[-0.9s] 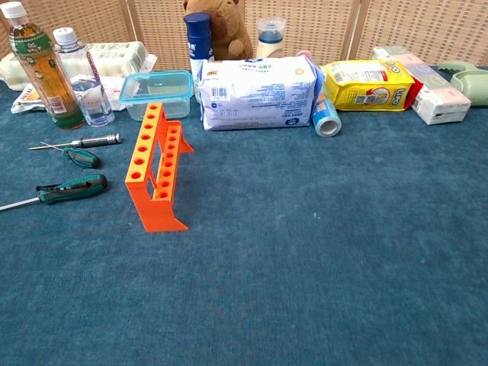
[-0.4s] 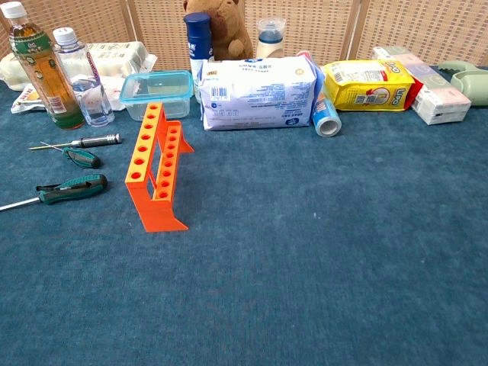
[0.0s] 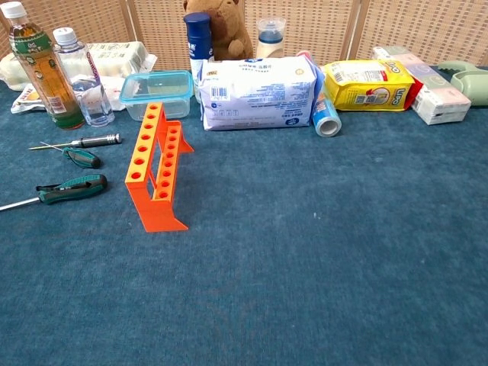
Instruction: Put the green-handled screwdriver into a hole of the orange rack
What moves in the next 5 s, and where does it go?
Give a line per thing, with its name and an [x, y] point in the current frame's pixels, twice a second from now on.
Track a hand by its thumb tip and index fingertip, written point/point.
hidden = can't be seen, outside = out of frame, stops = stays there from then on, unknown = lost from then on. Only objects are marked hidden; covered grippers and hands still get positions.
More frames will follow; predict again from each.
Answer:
large green-handled screwdriver: [59, 193] [59, 193] [59, 193] [59, 193] [59, 193] [59, 192] [46, 162] [36, 134] [29, 112] [36, 76] [60, 58]
five-fingered robot hand: outside [18, 206]/[43, 160] [51, 204]/[72, 163] [78, 204]/[95, 169] [83, 199]/[100, 174] [82, 195]/[99, 173] [52, 155]/[75, 135] [20, 117]/[50, 97] [0, 86]/[29, 62] [1, 43]/[27, 18] [5, 20]/[44, 1]

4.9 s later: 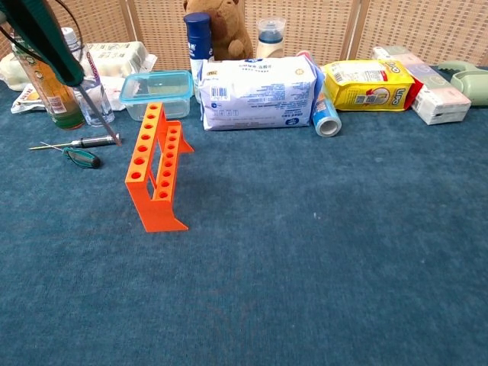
large green-handled screwdriver: [59, 55] [69, 77] [62, 72] [58, 69] [70, 72] [72, 79] [80, 86] [88, 101] [90, 116] [105, 139] [113, 159]
five-fingered robot hand: [5, 17]/[41, 0] [10, 38]/[62, 8] [6, 36]/[57, 7] [7, 34]/[56, 6] [23, 36]/[70, 11] [31, 48]/[77, 23] [43, 59]/[86, 36] [53, 74]/[93, 52] [60, 91]/[98, 71] [64, 94]/[103, 71] [65, 88]/[108, 51]

